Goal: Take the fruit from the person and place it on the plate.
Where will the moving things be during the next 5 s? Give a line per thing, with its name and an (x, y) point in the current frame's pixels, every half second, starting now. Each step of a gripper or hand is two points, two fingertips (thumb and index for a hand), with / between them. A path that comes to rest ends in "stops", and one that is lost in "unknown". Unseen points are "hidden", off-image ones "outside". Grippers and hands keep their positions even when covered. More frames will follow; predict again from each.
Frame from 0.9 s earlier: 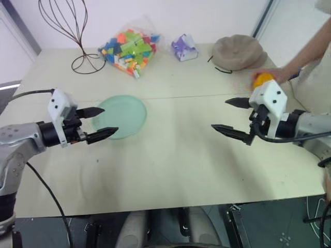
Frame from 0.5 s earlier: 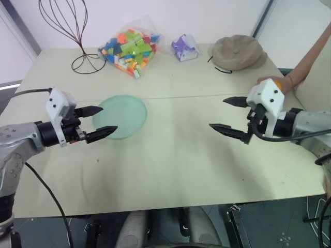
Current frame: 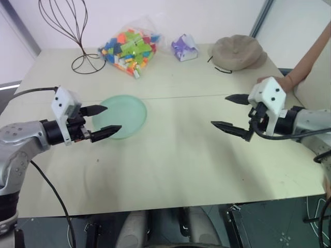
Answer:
yellow bell pepper: hidden hidden hidden (125, 73) (123, 70) (122, 69) (121, 69) (120, 69) (120, 70) (121, 71) (119, 85)
left gripper: (108, 108)/(122, 126) (108, 107)/(122, 126) (101, 97)/(118, 116) (95, 86)/(115, 107) (90, 70)/(114, 89) (100, 68)/(122, 86) (108, 64)/(128, 83) (111, 61)/(131, 81) (113, 63)/(130, 79) (114, 65)/(128, 78) (113, 81)/(126, 91)
right gripper: (224, 98)/(210, 122) (226, 99)/(211, 122) (222, 99)/(208, 122) (218, 100)/(205, 123) (216, 100)/(204, 123) (214, 101)/(202, 125) (204, 102)/(192, 126) (198, 98)/(184, 122) stops
human hand: (261, 87)/(258, 84) (261, 88)/(257, 85) (203, 78)/(202, 81) (145, 69)/(146, 77) (119, 63)/(123, 73) (118, 61)/(122, 72) (116, 60)/(121, 72) (115, 60)/(121, 72) (116, 61)/(123, 73) (116, 61)/(124, 74) (210, 68)/(215, 76)

